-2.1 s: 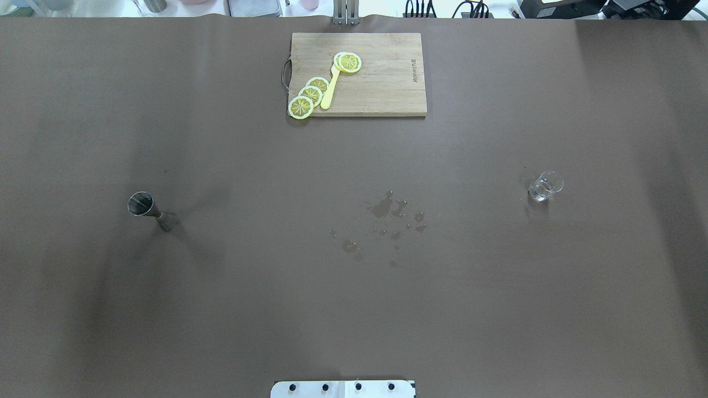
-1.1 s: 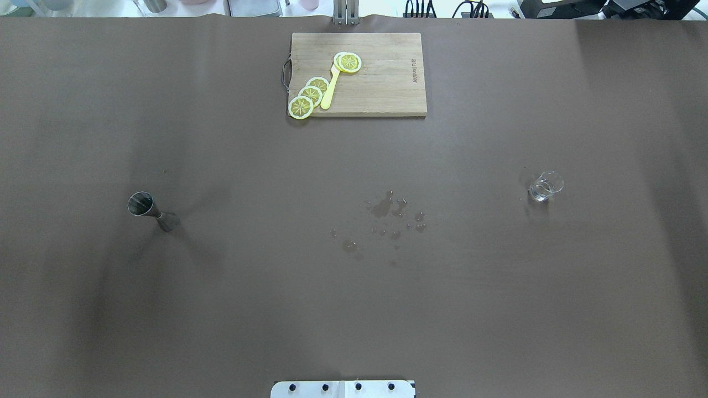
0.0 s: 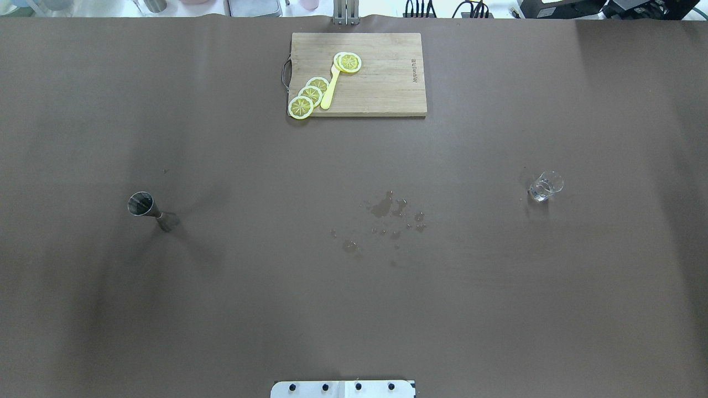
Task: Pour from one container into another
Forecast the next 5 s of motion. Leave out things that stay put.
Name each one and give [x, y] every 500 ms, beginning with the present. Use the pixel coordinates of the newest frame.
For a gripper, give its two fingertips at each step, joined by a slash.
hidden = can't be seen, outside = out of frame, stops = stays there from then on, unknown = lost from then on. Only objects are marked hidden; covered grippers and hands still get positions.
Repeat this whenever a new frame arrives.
robot's right gripper: outside outside outside [701, 133]/outside [675, 129]/[699, 106] [660, 138]/[683, 110] [639, 170]/[655, 139] [618, 196]/[627, 161] [603, 195]/[607, 161] stops

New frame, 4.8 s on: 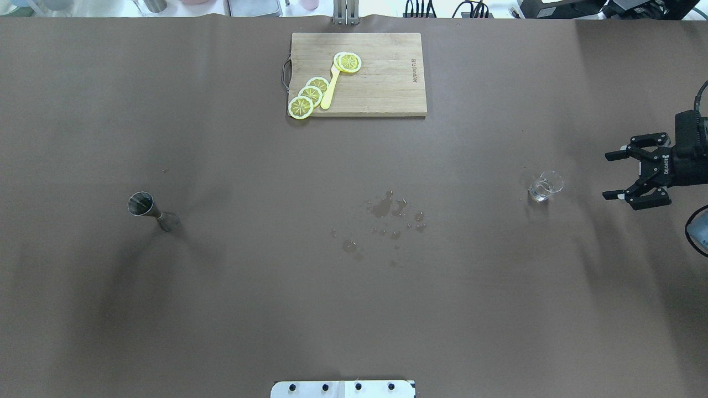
robot's left gripper: outside outside [8, 156]/[56, 140] [77, 178]/[120, 159] [104, 203]/[149, 187] [90, 216]/[135, 206] [81, 203]/[127, 196] [107, 205]/[149, 199] [114, 220]/[156, 215] [115, 235]/[157, 231] [115, 238]/[156, 234]
robot's right gripper: [602, 194]/[605, 159] [604, 194]/[606, 157] [599, 184]/[604, 147] [576, 196]/[582, 160] [564, 210]/[567, 173] [562, 218]/[563, 181] [561, 218]/[560, 181] [563, 211]/[561, 175] [557, 205]/[554, 170] stops

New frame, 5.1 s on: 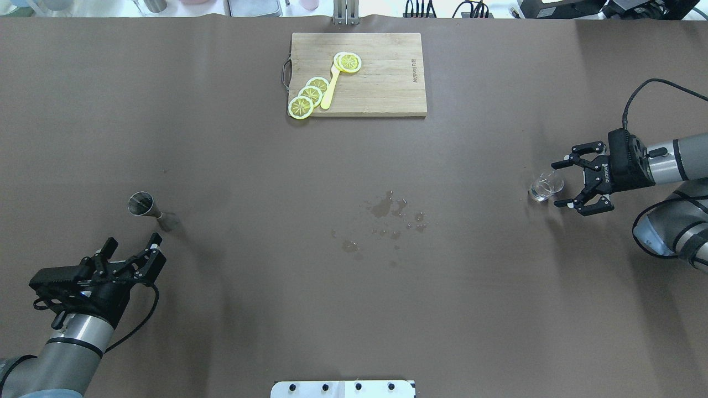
steel jigger: [154, 212] [154, 212] [154, 212] [154, 212] [154, 212] [151, 212] [152, 212] [153, 210] [153, 206] [151, 187] [175, 158]
robot's left gripper: [118, 239]/[159, 235] [128, 238]/[168, 234] [131, 230]/[171, 225] [127, 221]/[167, 216] [135, 214]/[172, 210] [142, 209]/[165, 207] [150, 206]/[168, 204] [155, 206]/[172, 204] [157, 201]/[167, 200] [153, 181]/[163, 180] [169, 151]/[180, 152]
robot's right gripper: [554, 203]/[552, 168] [552, 204]/[550, 169] [549, 203]/[546, 169] [545, 206]/[543, 171] [541, 206]/[539, 172] [537, 202]/[536, 173] [537, 203]/[535, 173] [537, 205]/[536, 176] [536, 204]/[535, 177] [534, 201]/[533, 181] [534, 199]/[532, 180]

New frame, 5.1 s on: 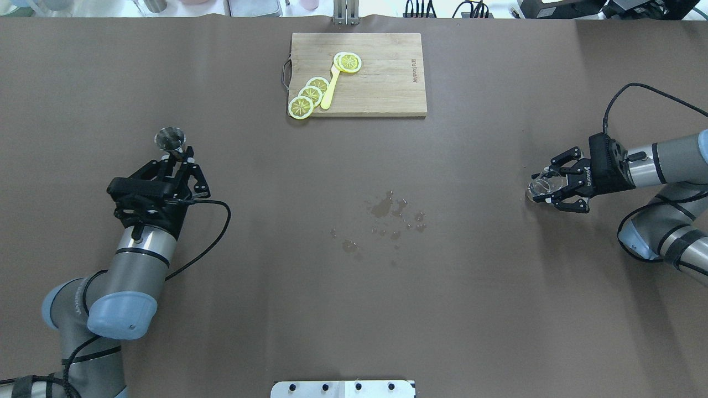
steel jigger: [180, 153] [249, 148] [294, 161] [301, 161] [307, 167] [318, 176] [326, 178] [326, 176] [333, 175] [341, 174] [343, 173]
small clear glass cup: [543, 187] [537, 176] [523, 158] [500, 136] [473, 133] [453, 140] [441, 147] [437, 143] [435, 139] [432, 135] [427, 131]
robot's left gripper: [181, 147]/[192, 149] [252, 146]/[261, 150] [294, 160]/[303, 166] [300, 157]/[309, 162] [309, 166]/[318, 172] [322, 176]/[330, 182] [327, 178]/[335, 184] [327, 175]/[335, 182] [330, 174]/[338, 180] [342, 172]/[350, 179] [344, 172]/[352, 179]
robot's right gripper: [533, 198]/[532, 179] [526, 188]/[525, 169] [510, 173]/[510, 153] [485, 150]/[488, 128] [455, 149]/[461, 126] [439, 158]/[445, 135] [430, 169]/[432, 145] [430, 168]/[431, 143] [422, 162]/[424, 137] stops

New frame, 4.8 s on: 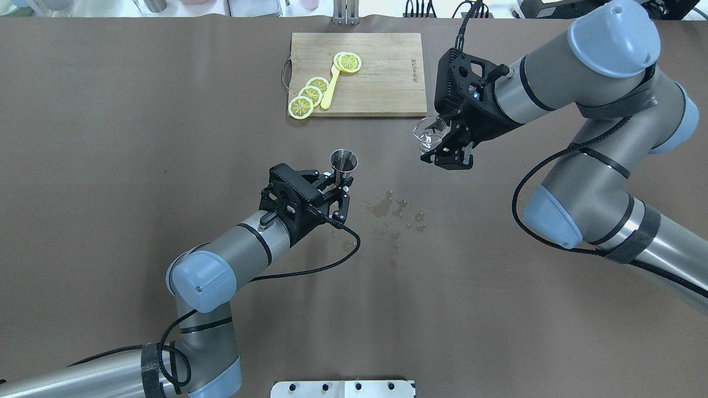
small clear glass cup: [431, 134] [417, 126] [389, 118] [378, 130] [380, 138] [379, 143] stops
robot's right gripper: [424, 159]/[426, 136] [413, 151]/[416, 127] [387, 145]/[391, 122] [378, 156]/[381, 133] [384, 165]/[386, 141] [384, 170]/[386, 145] stops

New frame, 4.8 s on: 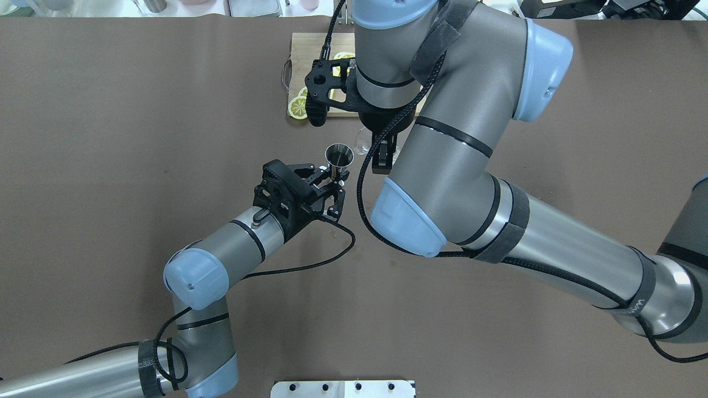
robot's right gripper: [382, 170]/[384, 145] [382, 172]/[383, 147] [381, 168]/[381, 144] [377, 165]/[377, 140] [381, 163]/[381, 139] [388, 163]/[386, 139] [382, 165]/[379, 141] [372, 163]/[370, 140] [371, 162]/[368, 138] [371, 160]/[368, 136] [368, 157]/[365, 132]

